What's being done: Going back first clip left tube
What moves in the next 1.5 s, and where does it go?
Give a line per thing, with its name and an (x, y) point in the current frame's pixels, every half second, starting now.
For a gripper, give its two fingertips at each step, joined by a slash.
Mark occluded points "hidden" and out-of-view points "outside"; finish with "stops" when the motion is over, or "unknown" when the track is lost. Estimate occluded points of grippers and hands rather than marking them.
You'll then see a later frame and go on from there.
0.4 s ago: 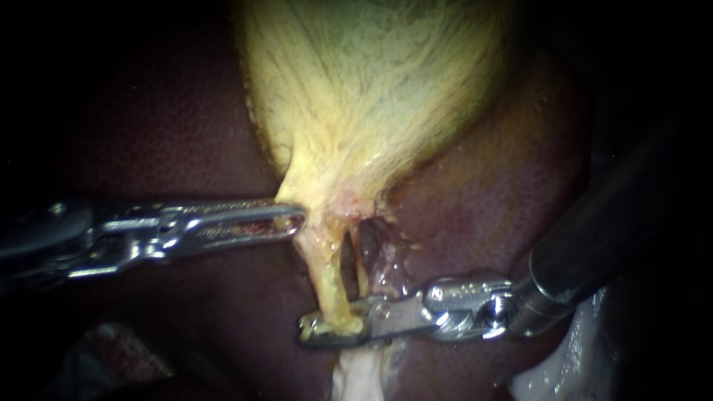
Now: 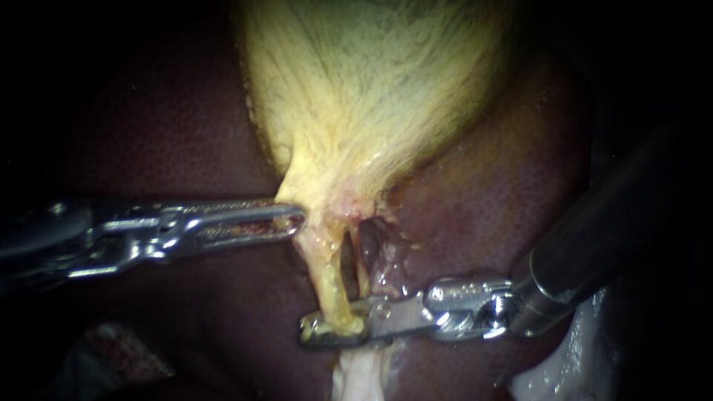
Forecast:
small yellowish surgical clip: (332, 326) (335, 314) (334, 309) (335, 306)
right gripper: (303, 321)/(301, 339) (328, 270)/(320, 328) (372, 243)/(367, 311) (418, 219)/(416, 293)

